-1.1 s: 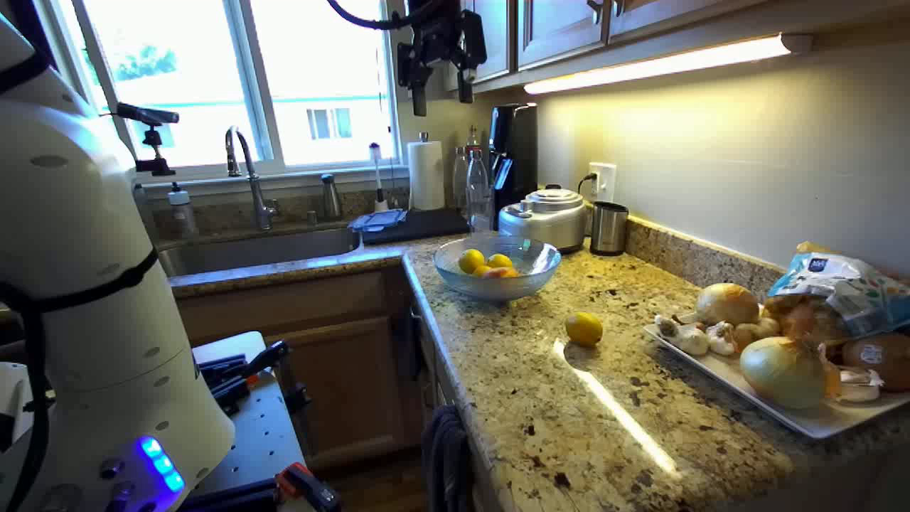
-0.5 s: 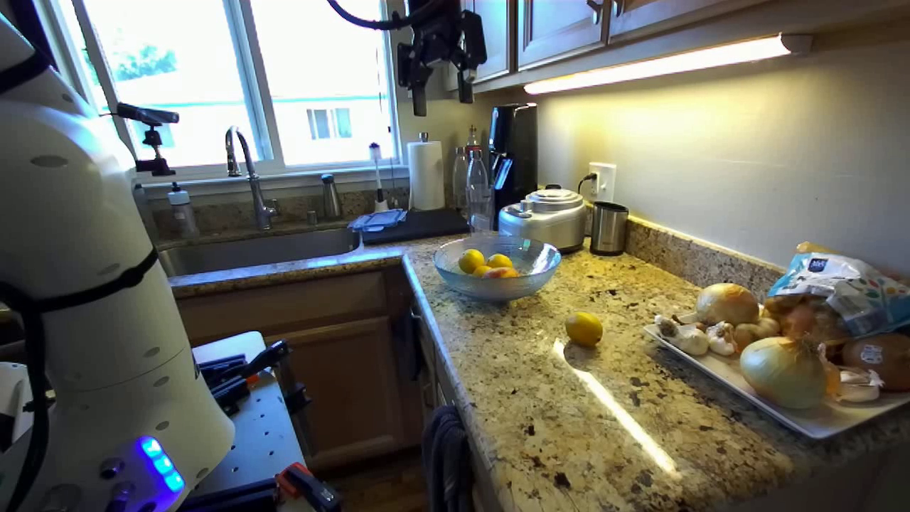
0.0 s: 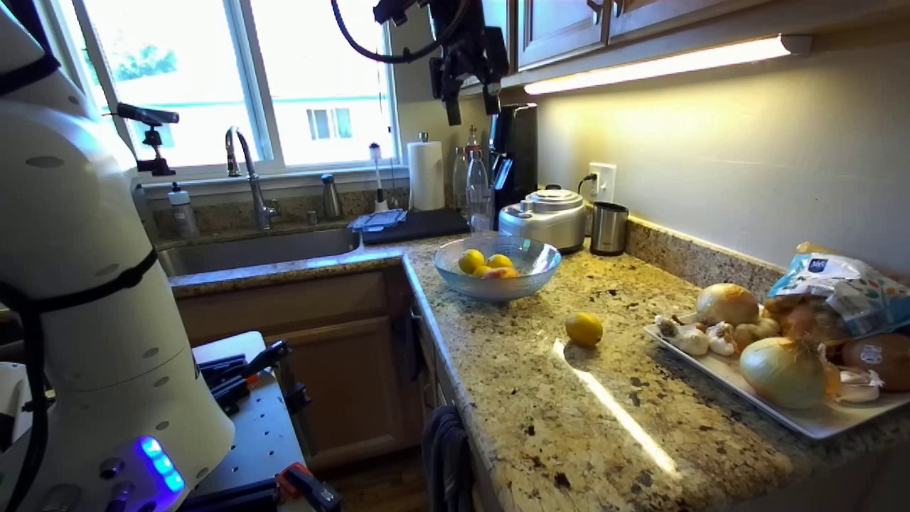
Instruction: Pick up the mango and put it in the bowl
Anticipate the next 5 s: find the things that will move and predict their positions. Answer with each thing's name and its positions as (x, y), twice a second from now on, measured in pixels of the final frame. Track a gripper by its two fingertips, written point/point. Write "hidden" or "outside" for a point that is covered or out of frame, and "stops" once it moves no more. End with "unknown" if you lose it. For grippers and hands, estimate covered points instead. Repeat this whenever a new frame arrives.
yellow mango: (583, 329) (583, 329) (583, 329) (583, 329) (583, 329) (583, 329) (583, 329) (583, 329) (584, 322) (585, 315) (586, 307)
gripper: (496, 114)/(460, 124) (520, 164)/(496, 167) (521, 182)/(501, 183) (520, 200)/(506, 195) (539, 249)/(541, 233) (556, 283)/(573, 263) (571, 305)/(595, 283) (572, 325)/(598, 304) (574, 339)/(600, 319) (581, 340)/(597, 328) (582, 321)/(595, 309)

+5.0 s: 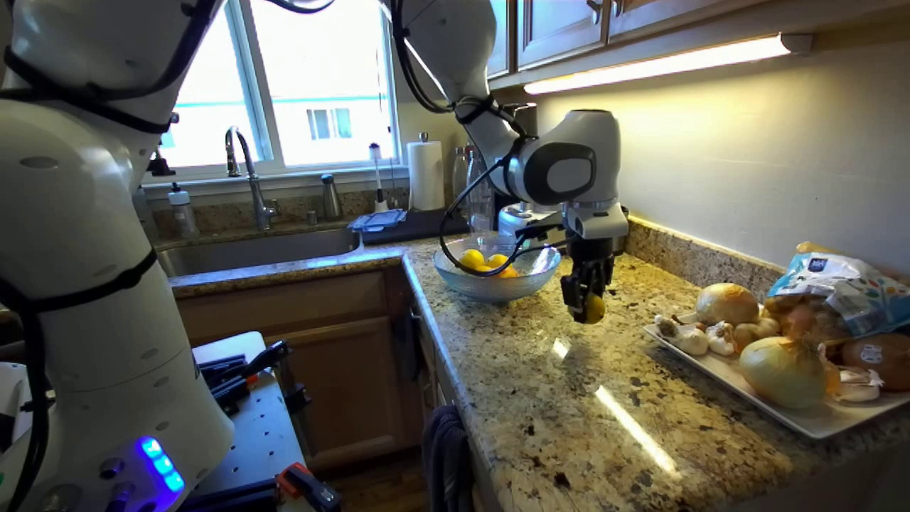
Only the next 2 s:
yellow mango: (586, 307) (565, 245) (519, 222) (499, 240) (517, 264)
gripper: (582, 321)/(595, 309) (569, 250)/(578, 239) (511, 228)/(514, 219) (503, 249)/(503, 240) (527, 261)/(525, 251)

